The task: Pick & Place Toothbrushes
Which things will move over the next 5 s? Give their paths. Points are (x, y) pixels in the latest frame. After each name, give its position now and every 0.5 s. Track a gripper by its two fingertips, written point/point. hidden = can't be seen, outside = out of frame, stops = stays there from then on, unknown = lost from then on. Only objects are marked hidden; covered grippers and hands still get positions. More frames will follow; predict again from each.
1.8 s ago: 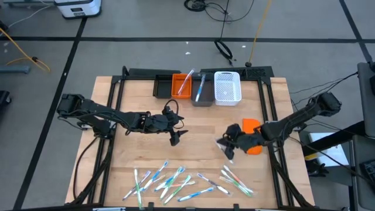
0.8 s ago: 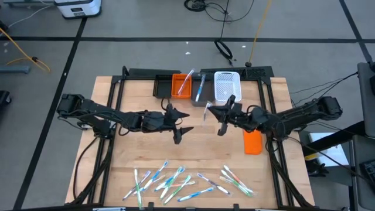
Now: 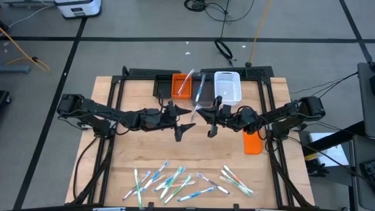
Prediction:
purple wrapped toothbrush: (195, 114) (195, 114) (194, 115) (193, 116) (193, 117) (193, 116) (188, 104) (181, 87) (178, 78) (179, 79) (179, 81)
robot's left gripper: (192, 111)/(196, 124) (192, 113)/(195, 122) (194, 118)/(194, 118) (194, 118)/(194, 118) (194, 119)/(194, 119) (193, 118)/(193, 118) (187, 105)/(187, 105) (181, 88)/(181, 88) (179, 80)/(179, 80) (179, 80)/(179, 80) (179, 83)/(179, 83)
robot's right gripper: (196, 109)/(196, 109) (196, 109)/(196, 109) (196, 109)/(196, 109) (196, 111)/(196, 111) (194, 115)/(196, 109) (194, 120)/(195, 109) stops

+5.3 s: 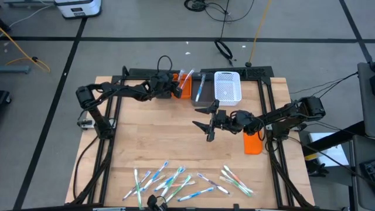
blue wrapped toothbrush: (155, 176) (155, 176) (155, 176) (155, 176) (155, 176) (155, 176) (155, 176) (155, 176) (155, 175) (154, 172) (160, 162)
robot's left gripper: (178, 83)/(179, 84) (177, 82)/(180, 84) (181, 87)/(184, 90) (184, 117)/(186, 120) (170, 141)/(172, 145) (162, 155)/(164, 159) (160, 165)/(163, 169) (161, 166)/(163, 171) (160, 165)/(163, 170) (162, 166)/(162, 166) (168, 159)/(168, 159)

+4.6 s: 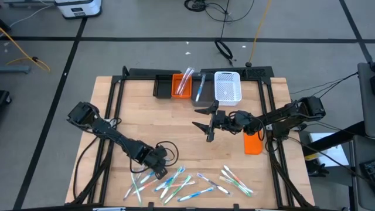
blue wrapped toothbrush: (154, 172) (161, 160) (171, 144) (182, 127) (190, 124) (191, 123) (192, 123) (194, 124) (195, 114) (199, 97) (205, 83)
robot's left gripper: (162, 166)/(162, 166) (170, 156)/(170, 156) (178, 135)/(178, 135) (186, 122)/(186, 122) (193, 120)/(193, 120) (194, 119)/(194, 119) (194, 119)/(194, 119) (193, 118)/(194, 119) (191, 118)/(193, 125) (189, 124)/(191, 131) (189, 125)/(191, 131)
robot's right gripper: (192, 121)/(194, 111) (192, 122)/(194, 111) (192, 121)/(194, 111) (192, 121)/(194, 111) (192, 121)/(194, 111) (192, 121)/(194, 111) (193, 116)/(193, 116) (193, 116)/(193, 116) (194, 110)/(194, 109) (200, 87)/(200, 86) (210, 71)/(210, 71)

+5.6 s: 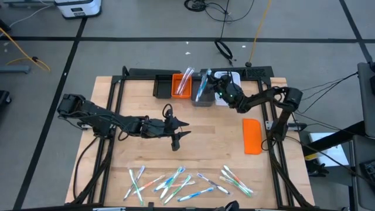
robot's right gripper: (207, 75)/(208, 75) (207, 77)/(208, 76) (205, 77)/(209, 76) (203, 78)/(209, 76) (200, 110)/(202, 104) (213, 152)/(212, 145) (226, 171)/(225, 166) (228, 177)/(229, 172) (229, 177)/(230, 172) (231, 177)/(232, 173) (232, 174)/(233, 169)

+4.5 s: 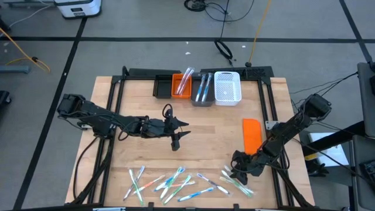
gray wrapped toothbrush: (236, 185) (236, 184) (236, 182) (233, 173) (229, 159) (223, 144) (217, 127) (211, 122) (200, 119) (194, 117) (194, 117)
green wrapped toothbrush: (236, 183) (236, 181) (237, 178) (233, 174) (226, 168) stops
red wrapped toothbrush: (238, 179) (238, 178) (239, 177) (235, 174) (228, 169) stops
robot's left gripper: (189, 125)/(191, 131) (189, 125)/(191, 131) (189, 125)/(191, 131) (189, 125)/(191, 131) (189, 125)/(191, 131) (191, 124)/(192, 130) (191, 123)/(193, 130) (192, 121)/(194, 128) (193, 117)/(195, 124) (194, 113)/(196, 119) (194, 114)/(195, 116)
robot's right gripper: (231, 177)/(232, 173) (232, 174)/(233, 169) (232, 170)/(232, 169) (228, 163)/(228, 163) (221, 151)/(221, 151) (217, 136)/(217, 136) (217, 121)/(217, 121) (213, 118)/(213, 118) (201, 115)/(201, 115) (196, 114)/(196, 114) (195, 114)/(195, 114)

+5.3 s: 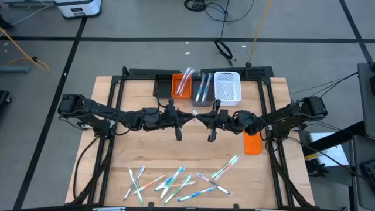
gray wrapped toothbrush: (194, 117) (193, 117) (190, 114) (177, 99) (166, 81) (161, 77) (163, 80) (165, 80) stops
robot's left gripper: (195, 115)/(195, 116) (194, 115)/(194, 115) (189, 112)/(189, 112) (178, 97)/(178, 97) (167, 81)/(167, 81) (161, 76)/(161, 76) (164, 79)/(164, 79) (162, 78)/(164, 79) (162, 78)/(166, 81) (174, 98)/(177, 101) (170, 131)/(171, 135)
robot's right gripper: (195, 115)/(195, 115) (194, 117)/(195, 114) (193, 121)/(195, 112) (193, 121)/(195, 112) (193, 122)/(195, 113) stops

